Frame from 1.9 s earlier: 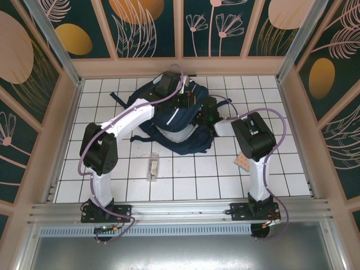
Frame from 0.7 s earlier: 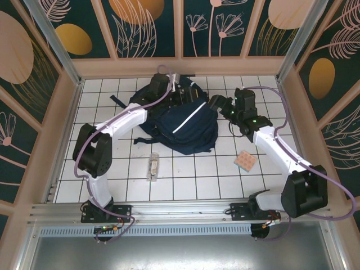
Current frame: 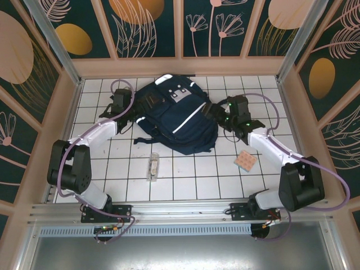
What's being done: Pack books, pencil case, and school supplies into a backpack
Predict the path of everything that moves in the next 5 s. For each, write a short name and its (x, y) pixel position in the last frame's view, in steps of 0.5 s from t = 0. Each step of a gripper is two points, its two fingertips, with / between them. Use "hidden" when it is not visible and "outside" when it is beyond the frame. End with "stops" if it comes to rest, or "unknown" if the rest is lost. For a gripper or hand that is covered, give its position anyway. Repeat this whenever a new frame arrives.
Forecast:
navy blue backpack: (176, 114) (177, 114) (186, 116) (189, 115) (188, 112) (187, 109) (185, 108) stops
left gripper: (154, 95)/(159, 102) (152, 106)/(157, 113) (157, 113)/(161, 118) (161, 117)/(164, 120) (162, 118)/(166, 122) (164, 119)/(167, 123) (162, 119)/(166, 122) stops
right gripper: (205, 104)/(201, 114) (198, 108)/(195, 117) (182, 118)/(178, 128) (175, 124)/(172, 134) (176, 125)/(173, 134) (177, 127)/(175, 134) (178, 128)/(176, 134) (181, 127)/(180, 133) (182, 127)/(180, 134) (182, 131)/(181, 137) (183, 132)/(182, 138)

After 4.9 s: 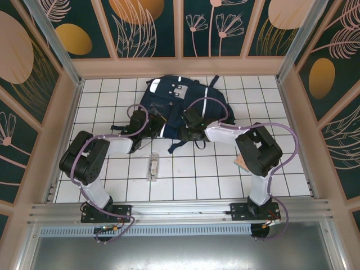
navy blue backpack: (184, 107) (182, 106) (179, 105) (179, 105) (177, 104) (174, 103) (175, 103) (175, 104) (179, 104) (184, 103) (187, 103)
left gripper: (162, 117)/(165, 120) (159, 115)/(162, 119) (155, 113)/(159, 117) (155, 104)/(159, 108) (157, 98)/(161, 103) (164, 113)/(168, 118) (163, 119)/(167, 124) (160, 120)/(163, 125) (154, 114)/(158, 119) (152, 110)/(157, 115) (153, 111)/(157, 116)
right gripper: (181, 133)/(181, 138) (189, 131)/(188, 137) (196, 129)/(196, 135) (186, 127)/(186, 134) (173, 124)/(173, 131) (172, 119)/(172, 126) (192, 118)/(192, 125) (204, 118)/(205, 124) (197, 125)/(198, 131) (181, 120)/(182, 127) (172, 119)/(172, 126)

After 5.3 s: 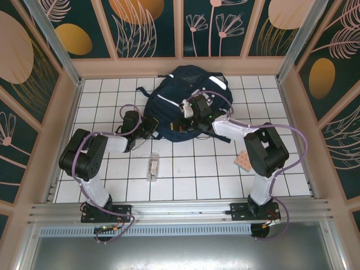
navy blue backpack: (187, 103) (187, 103) (184, 103) (179, 105) (179, 105) (177, 105) (174, 106) stops
left gripper: (155, 118)/(158, 122) (152, 116)/(156, 120) (147, 116)/(151, 120) (141, 108)/(145, 113) (141, 101)/(146, 108) (154, 104)/(159, 111) (167, 108)/(171, 114) (174, 109)/(177, 116) (176, 110)/(178, 116) (177, 111)/(179, 118) (174, 115)/(175, 121)
right gripper: (172, 123)/(172, 130) (195, 128)/(196, 135) (204, 117)/(205, 123) (202, 115)/(203, 122) (189, 105)/(189, 113) (186, 104)/(185, 110) (183, 102)/(181, 108) (181, 101)/(178, 106) (179, 102)/(177, 107) (178, 103)/(175, 109) (177, 103)/(174, 109)

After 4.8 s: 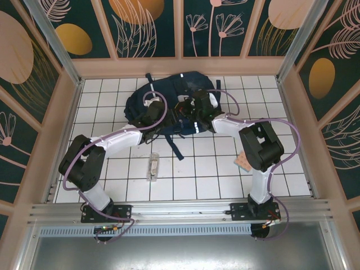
navy blue backpack: (173, 104) (175, 105) (176, 107) (177, 107) (177, 107) (178, 107) (180, 106) (186, 105) (190, 106) stops
left gripper: (175, 114)/(177, 121) (171, 116)/(172, 122) (162, 116)/(162, 123) (160, 116)/(161, 123) (160, 118)/(160, 125) (155, 121)/(155, 128) (164, 126)/(163, 133) (184, 129)/(182, 136) (192, 129)/(190, 135) (180, 127)/(178, 134) (172, 126)/(171, 133)
right gripper: (177, 103)/(174, 109) (177, 103)/(174, 109) (177, 103)/(174, 109) (177, 103)/(174, 109) (178, 103)/(175, 109) (180, 105)/(177, 110) (188, 104)/(186, 110) (196, 98)/(194, 104) (201, 111)/(199, 116) (201, 115)/(198, 120) (202, 116)/(200, 121)

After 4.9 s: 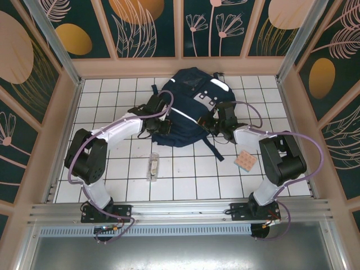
navy blue backpack: (191, 106) (189, 106) (188, 107) (188, 107) (185, 106) (185, 105) (183, 105) (181, 105) stops
left gripper: (170, 126)/(169, 133) (180, 127)/(179, 133) (196, 122)/(195, 129) (200, 121)/(199, 130) (183, 124)/(182, 132) (163, 122)/(163, 130) (172, 124)/(172, 131) (183, 123)/(184, 131) (181, 124)/(181, 131) (178, 125)/(178, 132) (175, 127)/(174, 133)
right gripper: (201, 118)/(198, 123) (208, 108)/(205, 113) (213, 102)/(209, 108) (209, 107)/(206, 113) (207, 111)/(204, 115) (208, 110)/(205, 115) (206, 110)/(203, 114) (202, 109)/(199, 113) (201, 106)/(198, 111) stops

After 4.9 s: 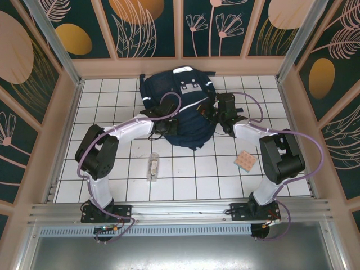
clear plastic stationery case: (153, 167) (153, 167) (153, 167) (153, 167) (153, 167) (153, 167) (153, 167) (153, 167) (154, 165) (162, 149) (172, 134)
left gripper: (176, 127)/(175, 133) (170, 128)/(169, 134) (175, 130)/(172, 136) (186, 129)/(184, 135) (180, 128)/(178, 135) (171, 127)/(169, 136) (163, 132)/(162, 143) (160, 153)/(160, 164) (160, 155)/(160, 165) (166, 141)/(166, 150) (175, 125)/(176, 134)
right gripper: (200, 105)/(197, 110) (199, 106)/(197, 111) (202, 103)/(199, 108) (197, 106)/(194, 111) (195, 108)/(192, 113) (195, 107)/(193, 114) (197, 106)/(194, 115) (199, 110)/(196, 119) (195, 111)/(192, 121) (191, 114)/(189, 123) (184, 122)/(183, 131)

